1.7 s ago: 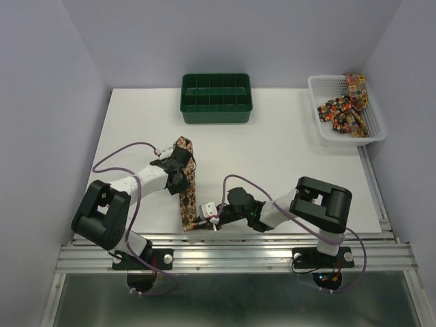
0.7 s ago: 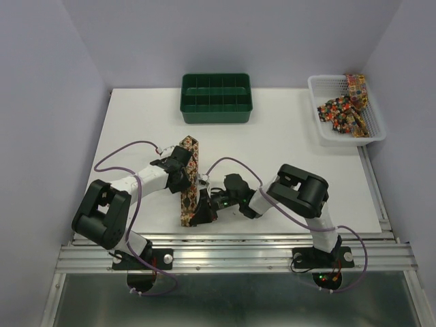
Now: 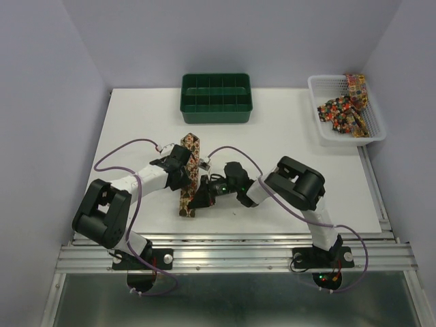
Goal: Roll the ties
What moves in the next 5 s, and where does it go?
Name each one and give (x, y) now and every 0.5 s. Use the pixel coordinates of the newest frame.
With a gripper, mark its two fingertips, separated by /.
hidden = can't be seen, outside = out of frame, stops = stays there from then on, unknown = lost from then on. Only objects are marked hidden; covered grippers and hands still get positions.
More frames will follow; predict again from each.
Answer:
robot's left gripper: (181, 185)/(186, 183) (180, 185)/(185, 183) (176, 183)/(181, 181) (174, 177)/(179, 174) (180, 165)/(185, 163) (177, 162)/(185, 157) (185, 156)/(191, 154) (184, 168)/(189, 165) stops
robot's right gripper: (188, 207)/(188, 206) (189, 199)/(189, 198) (188, 194)/(188, 193) (187, 193)/(188, 192) (187, 192)/(188, 191) (188, 193)/(188, 192) (189, 193)/(189, 192) (193, 203)/(193, 202) (192, 208)/(192, 206) (190, 209)/(190, 207) (185, 205)/(186, 203)

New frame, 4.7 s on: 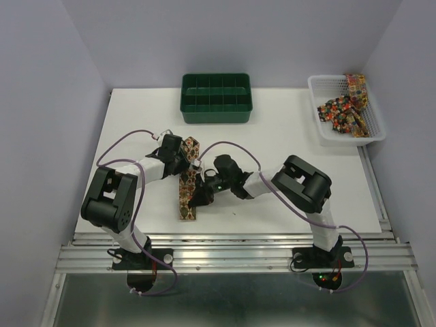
robot's left gripper: (184, 168)/(189, 165) (182, 169)/(188, 166) (174, 184)/(181, 180) (176, 196)/(183, 191) (176, 199)/(182, 195) (176, 200)/(182, 196) stops
robot's right gripper: (188, 206)/(188, 205) (186, 203)/(186, 202) (186, 202)/(187, 200) (186, 201)/(187, 200) (189, 200)/(190, 198) (189, 200)/(190, 199) (188, 201)/(189, 200) (189, 198)/(192, 196) (190, 196)/(195, 191) (195, 199)/(198, 183) (195, 220)/(189, 198)

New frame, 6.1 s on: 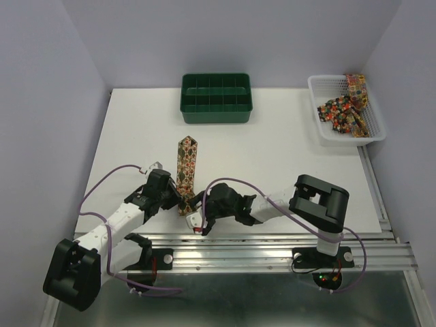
patterned floral tie: (187, 175) (187, 175) (187, 175) (185, 179) (184, 185) (186, 184) (187, 183) (188, 181) (189, 179) stops
robot's left gripper: (180, 199)/(182, 198) (180, 199)/(182, 198) (177, 200)/(184, 196) (176, 181)/(186, 174) (180, 184)/(188, 180) (183, 182)/(191, 178) (184, 181)/(192, 177) (184, 181)/(192, 177) (185, 180)/(192, 176) stops
robot's right gripper: (194, 221)/(187, 203) (190, 215)/(186, 205) (189, 212)/(187, 209) (189, 218)/(188, 215) (191, 224)/(189, 221) (190, 224)/(188, 221) (188, 224)/(186, 221) (185, 221)/(184, 218) (186, 217)/(185, 214) (184, 208)/(184, 206) (184, 204)/(185, 202)

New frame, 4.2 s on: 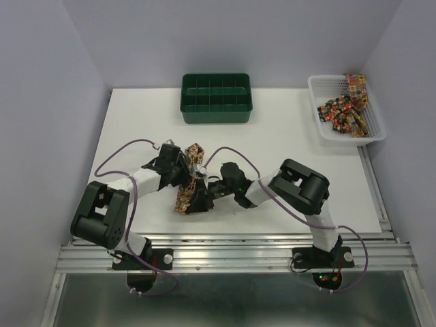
robot's left gripper: (184, 179)/(192, 175) (185, 178)/(192, 175) (183, 168)/(191, 164) (185, 160)/(192, 156) (191, 173)/(194, 171) (187, 175)/(190, 173) (182, 176)/(185, 174) (159, 174)/(161, 172) (164, 188)/(164, 188) stops
robot's right gripper: (185, 213)/(185, 211) (182, 203)/(182, 202) (185, 203)/(185, 202) (186, 201)/(186, 200) (185, 197)/(186, 196) (185, 194)/(185, 193) (184, 190)/(184, 189) (185, 191)/(186, 190) (183, 190)/(184, 189) (182, 185)/(183, 185) (181, 184)/(182, 184)

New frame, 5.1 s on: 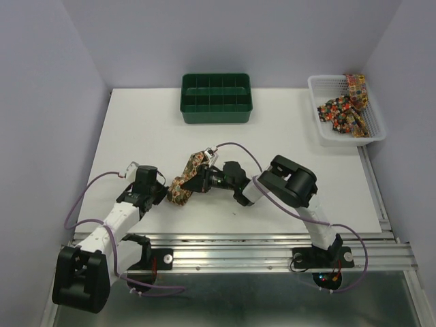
robot's left gripper: (166, 190)/(166, 190) (165, 191)/(165, 191) (165, 185)/(169, 180) (176, 180)/(181, 176) (179, 181)/(184, 177) (190, 156)/(191, 156) (202, 166)/(202, 166) (203, 165)/(203, 165) stops
robot's right gripper: (181, 185)/(182, 185) (180, 184)/(182, 184) (185, 180)/(186, 180) (188, 178)/(189, 178) (189, 179)/(191, 178) (190, 179)/(191, 179) (190, 179)/(191, 179) (188, 184)/(190, 184) (186, 187)/(188, 187) stops

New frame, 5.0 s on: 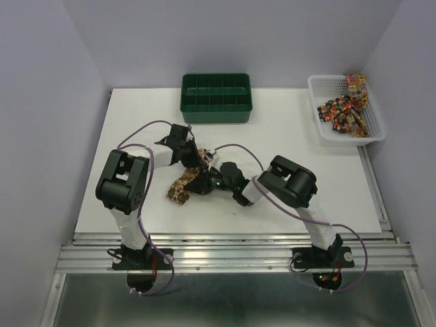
robot's left gripper: (203, 163)/(203, 163) (198, 162)/(201, 161) (172, 174)/(185, 166) (166, 202)/(177, 188) (169, 203)/(179, 190) (178, 192)/(178, 192) (175, 191)/(175, 190) (174, 193)/(175, 192) (175, 197)/(177, 195) stops
robot's right gripper: (184, 189)/(186, 189) (184, 188)/(186, 188) (186, 188)/(187, 187) (186, 188)/(188, 187) (186, 188)/(187, 188) (186, 188)/(187, 188) (188, 191)/(194, 188) (194, 202)/(202, 184) (185, 218)/(185, 193) (184, 215)/(183, 193) (181, 209)/(181, 189)

